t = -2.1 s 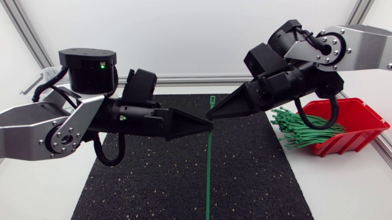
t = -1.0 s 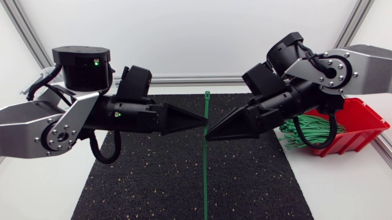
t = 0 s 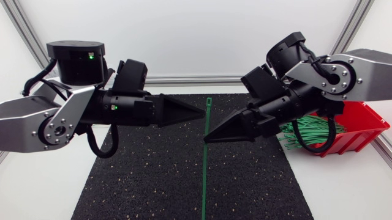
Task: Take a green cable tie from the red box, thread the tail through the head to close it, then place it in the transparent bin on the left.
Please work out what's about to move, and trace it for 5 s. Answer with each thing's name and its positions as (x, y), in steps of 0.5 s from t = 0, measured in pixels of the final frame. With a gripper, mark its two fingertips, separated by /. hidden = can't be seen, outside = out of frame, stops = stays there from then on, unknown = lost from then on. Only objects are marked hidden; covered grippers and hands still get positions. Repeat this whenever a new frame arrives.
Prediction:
green cable tie: (205, 167) (204, 166) (204, 165) (204, 165) (205, 164) (204, 164) (204, 164) (203, 164) (179, 153) (171, 155) (169, 155)
robot's left gripper: (203, 116)/(206, 116) (207, 109)/(211, 110) (212, 116)/(216, 117) (212, 115)/(215, 115) (210, 112)/(213, 112) (210, 111)/(212, 111) (211, 110)/(212, 110) (211, 109)/(212, 109) (184, 91)/(184, 91) (174, 96)/(174, 96) (171, 95)/(171, 95)
robot's right gripper: (202, 142)/(202, 142) (201, 140)/(201, 140) (201, 139)/(201, 139) (202, 139)/(202, 139) (203, 137)/(203, 137) (202, 137)/(202, 137) (202, 137)/(202, 137) (202, 137)/(202, 137) (205, 148)/(209, 142) (211, 153)/(215, 124) (195, 145)/(194, 110)

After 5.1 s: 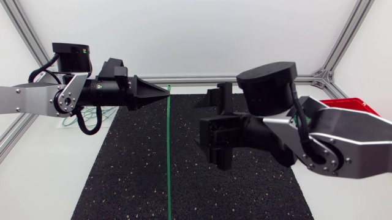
green cable tie: (168, 155) (170, 155) (167, 150) (166, 149) (166, 150) (166, 150) (167, 147) (167, 131) (171, 135) (185, 120) (182, 134)
robot's left gripper: (171, 95)/(171, 95) (172, 97)/(172, 97) (167, 90)/(167, 90) (166, 96)/(166, 96) (166, 95)/(166, 95) (167, 97)/(167, 97) (167, 97)/(167, 97) (169, 97)/(169, 97) (174, 99)/(174, 99) (183, 102)/(183, 102) (183, 105)/(183, 105)
robot's right gripper: (193, 141)/(193, 106) (178, 145)/(174, 116) (177, 175)/(167, 154) (171, 191)/(159, 174) (170, 192)/(160, 177) (166, 187)/(163, 182) (165, 185)/(164, 184) (153, 145)/(154, 145) (158, 153)/(158, 153) (180, 121)/(180, 121) (176, 142)/(176, 142)

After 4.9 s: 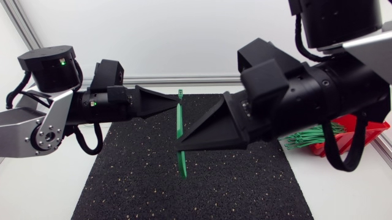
green cable tie: (181, 133) (184, 138) (180, 141) (178, 145) (178, 140) (170, 143) (164, 144) (164, 145) (164, 146) (164, 148) (164, 150)
robot's left gripper: (182, 104)/(182, 104) (187, 108)/(187, 108) (181, 104)/(181, 104) (176, 110)/(176, 110) (179, 114)/(179, 114) (179, 113)/(179, 113) (180, 113)/(180, 114) (175, 112)/(175, 112) (171, 115)/(171, 115) (170, 117)/(170, 117) (169, 122)/(169, 122)
robot's right gripper: (172, 149)/(172, 149) (171, 137)/(171, 137) (165, 136)/(165, 136) (163, 136)/(163, 136) (164, 118)/(164, 118) (151, 124)/(151, 124) (142, 124)/(142, 124) (148, 135)/(148, 135) (151, 132)/(151, 132) (150, 132)/(150, 132) (152, 126)/(152, 126)

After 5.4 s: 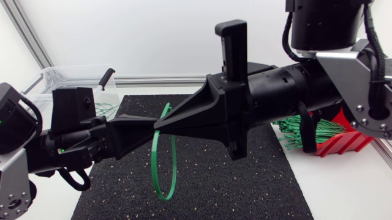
green cable tie: (164, 152) (163, 152) (162, 151) (161, 151) (160, 152) (157, 155) (158, 162) (162, 160) (165, 154) (163, 151) (162, 152)
robot's left gripper: (173, 125)/(173, 125) (174, 124)/(174, 124) (171, 116)/(171, 116) (171, 118)/(171, 118) (168, 124)/(168, 124) (161, 123)/(161, 123) (166, 135)/(166, 135) (166, 134)/(166, 134) (165, 122)/(165, 122) (162, 115)/(162, 115) (173, 128)/(173, 128)
robot's right gripper: (151, 128)/(151, 128) (149, 130)/(149, 130) (148, 131)/(148, 131) (148, 130)/(148, 130) (152, 124)/(152, 124) (152, 126)/(152, 126) (153, 122)/(154, 124) (154, 121)/(155, 124) (153, 115)/(159, 129) (171, 100)/(176, 115) (163, 103)/(168, 118)

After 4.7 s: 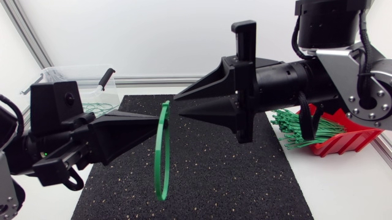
green cable tie: (162, 150) (161, 153) (160, 157) (164, 160) (181, 149) (165, 128) (106, 76) (65, 43) (84, 101) (88, 115) (88, 115)
robot's left gripper: (169, 123)/(169, 123) (175, 129)/(175, 129) (174, 129)/(174, 130) (169, 137)/(169, 137) (181, 133)/(181, 133) (166, 127)/(166, 127) (91, 66)/(91, 66) (50, 34)/(50, 34) (73, 90)/(84, 88) (46, 56)/(74, 52) (48, 79)/(79, 76)
robot's right gripper: (171, 97)/(175, 113) (163, 104)/(167, 116) (166, 106)/(166, 108) (164, 111)/(164, 111) (167, 97)/(173, 116) (187, 118)/(202, 135) (227, 110)/(245, 117) (239, 106)/(264, 112) (241, 112)/(267, 116) (261, 104)/(290, 107) (308, 94)/(342, 95)

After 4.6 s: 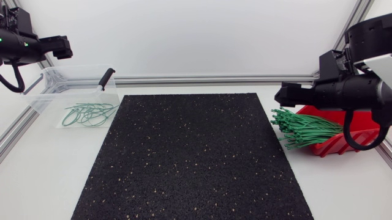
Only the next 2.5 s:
robot's left gripper: (46, 58)/(75, 54) (46, 83)/(78, 80) (45, 110)/(78, 108) (43, 125)/(78, 124) (48, 137)/(82, 137) unknown
robot's right gripper: (271, 99)/(300, 102) (316, 94)/(352, 94) (322, 113)/(361, 112) (313, 127)/(350, 126) (307, 133)/(342, 132) unknown

